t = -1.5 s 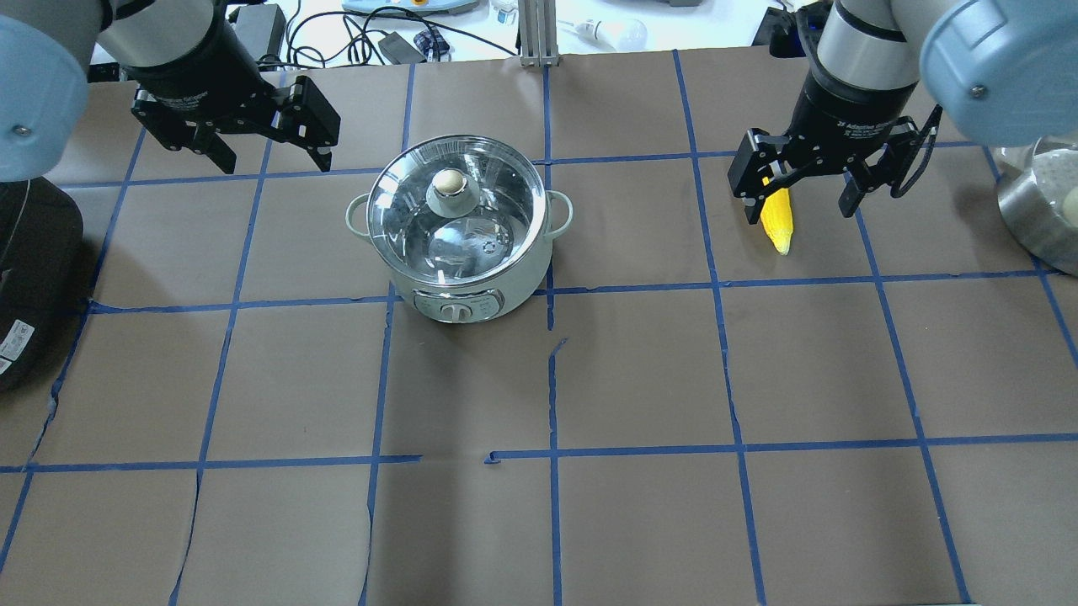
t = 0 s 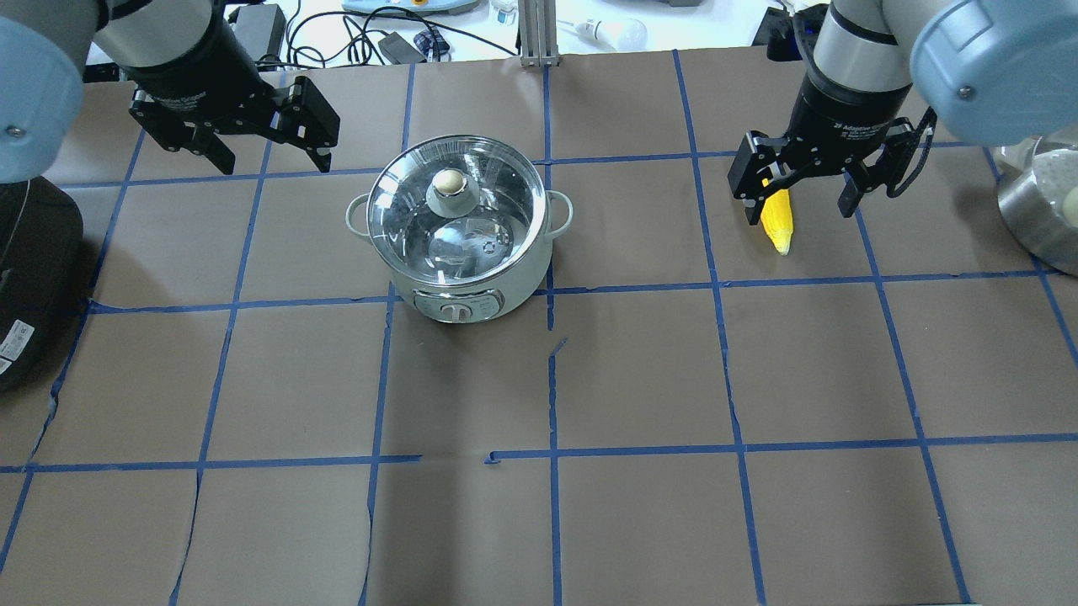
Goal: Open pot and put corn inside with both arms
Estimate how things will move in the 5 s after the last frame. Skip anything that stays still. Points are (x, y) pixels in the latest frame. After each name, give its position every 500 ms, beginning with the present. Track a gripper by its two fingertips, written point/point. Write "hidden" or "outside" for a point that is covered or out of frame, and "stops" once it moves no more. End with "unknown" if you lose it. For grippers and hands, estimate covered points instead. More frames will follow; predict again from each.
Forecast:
glass pot lid: (456, 209) (456, 209) (456, 209) (456, 209) (456, 209) (456, 209) (456, 209) (456, 209) (454, 209) (450, 182) (411, 146)
yellow corn cob: (771, 199) (771, 199) (771, 199) (771, 199) (771, 199) (771, 199) (771, 199) (771, 199) (775, 201) (769, 189) (737, 159)
robot's left gripper: (237, 168)/(325, 165) (234, 172)/(323, 169) (234, 173)/(322, 170) (235, 173)/(323, 170) (239, 174)/(326, 171) (305, 169)/(382, 164) (391, 178)/(459, 170) (413, 186)/(478, 179) (423, 188)/(472, 182) (431, 176)/(466, 172) (387, 119)/(424, 115)
robot's right gripper: (753, 218)/(839, 212) (753, 219)/(838, 212) (757, 216)/(842, 210) (754, 189)/(835, 183) (739, 167)/(815, 163) (739, 167)/(806, 163) (744, 169)/(805, 167) (741, 182)/(798, 180) (752, 190)/(799, 190) (754, 180)/(780, 182) (723, 141)/(750, 142)

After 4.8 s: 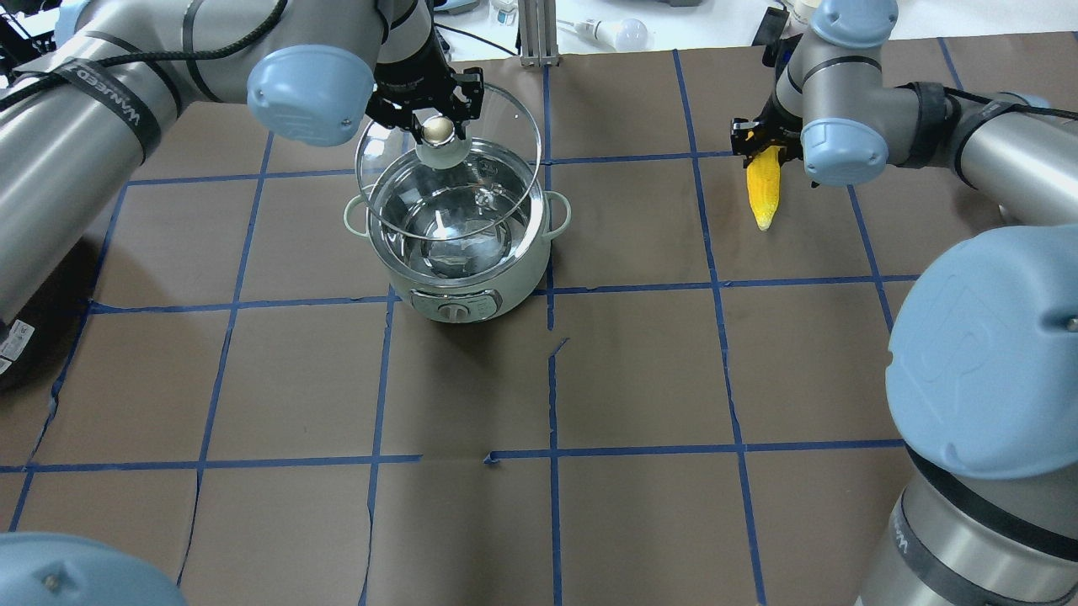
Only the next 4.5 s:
glass pot lid: (448, 162) (326, 145) (249, 209) (231, 274) (232, 287) (232, 300) stops
yellow corn cob: (763, 178) (674, 127) (547, 143) (458, 201) (452, 215) (448, 227) stops
robot's left gripper: (422, 139)/(458, 134) (297, 120)/(332, 118) (217, 187)/(249, 188) (209, 252)/(240, 252) (204, 279)/(235, 278) (185, 255)/(246, 255) (205, 187)/(278, 186) (271, 172)/(357, 169) (283, 187)/(370, 186) (281, 176)/(367, 175)
robot's right gripper: (747, 163)/(774, 165) (655, 104)/(679, 102) (523, 120)/(549, 116) (442, 180)/(467, 176) (429, 202)/(484, 194) (476, 142)/(544, 146) (624, 96)/(693, 106) (751, 125)/(828, 130) (766, 180)/(853, 175) (748, 206)/(837, 197)

